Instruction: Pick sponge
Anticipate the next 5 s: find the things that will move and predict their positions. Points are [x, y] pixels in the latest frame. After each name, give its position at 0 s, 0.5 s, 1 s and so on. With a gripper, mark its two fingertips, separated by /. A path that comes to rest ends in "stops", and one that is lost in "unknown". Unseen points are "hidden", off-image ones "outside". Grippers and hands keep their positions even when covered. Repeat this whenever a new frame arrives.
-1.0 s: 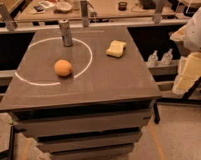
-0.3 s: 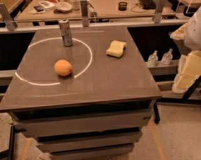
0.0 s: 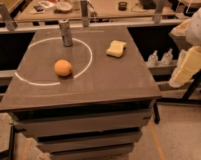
robot gripper: [174, 84]/[172, 32] [167, 71]/[178, 26] [152, 57]/[173, 21] [140, 53]/[164, 25] [128, 49]/[155, 28] [127, 50]/[155, 28] [122, 54]/[151, 32] [117, 56]/[145, 37] [111, 59]/[137, 41] [106, 60]/[131, 43] [104, 59]/[129, 42]

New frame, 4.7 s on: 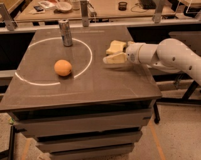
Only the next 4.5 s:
yellow sponge: [116, 49] [116, 49] [116, 49] [115, 49] [115, 49] [114, 49] [114, 49] [108, 42] [101, 35] [97, 30]
robot gripper: [105, 60]/[129, 43] [104, 59]/[129, 42] [105, 58]/[127, 43] [107, 57]/[125, 45] [109, 56]/[122, 48] [110, 55]/[122, 48] [111, 55]/[121, 48] [106, 48]/[115, 40] [101, 41]/[108, 31] [97, 37]/[104, 26]

